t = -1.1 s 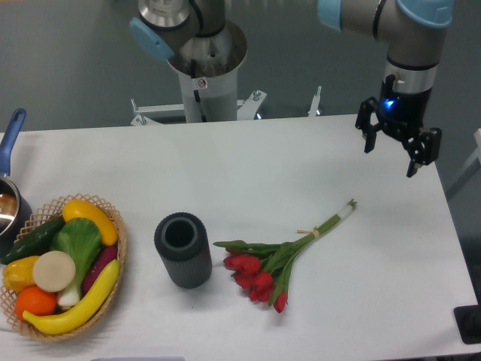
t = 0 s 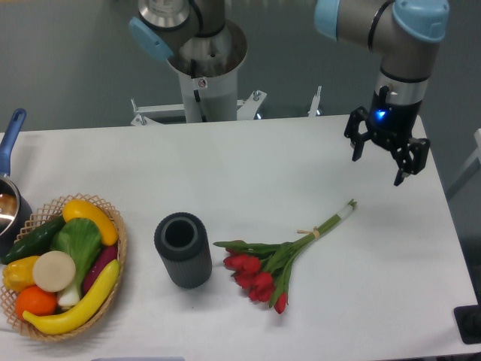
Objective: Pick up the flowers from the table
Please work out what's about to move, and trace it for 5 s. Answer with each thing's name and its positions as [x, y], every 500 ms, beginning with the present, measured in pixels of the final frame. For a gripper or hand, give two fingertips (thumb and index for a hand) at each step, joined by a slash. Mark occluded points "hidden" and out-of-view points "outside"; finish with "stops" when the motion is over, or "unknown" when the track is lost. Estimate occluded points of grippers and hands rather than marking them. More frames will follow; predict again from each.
dark grey cylindrical vase: [183, 250] [183, 250] [183, 250] [183, 250] [180, 247] [154, 248] stops
human hand: outside outside outside [176, 337]/[184, 329] [159, 272]/[209, 262] [141, 285]/[186, 272] outside outside outside outside outside
gripper: [397, 181]/[359, 159] [377, 206]/[338, 184] [338, 236]/[305, 210] [322, 245]/[292, 218] [313, 256]/[284, 229] [309, 260]/[281, 233] [305, 260]/[279, 235] [298, 258]/[282, 243] [296, 256]/[285, 246] [298, 257]/[288, 248] [311, 253]/[301, 245]

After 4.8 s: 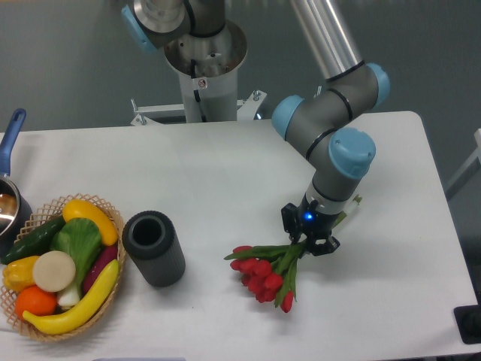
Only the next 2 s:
bunch of red tulips: [283, 259] [292, 257] [300, 255] [323, 225] [332, 211]
gripper: [302, 255]/[292, 246] [315, 261]/[303, 253] [325, 254]/[310, 246] [346, 227]/[329, 218] [346, 225]/[328, 216]

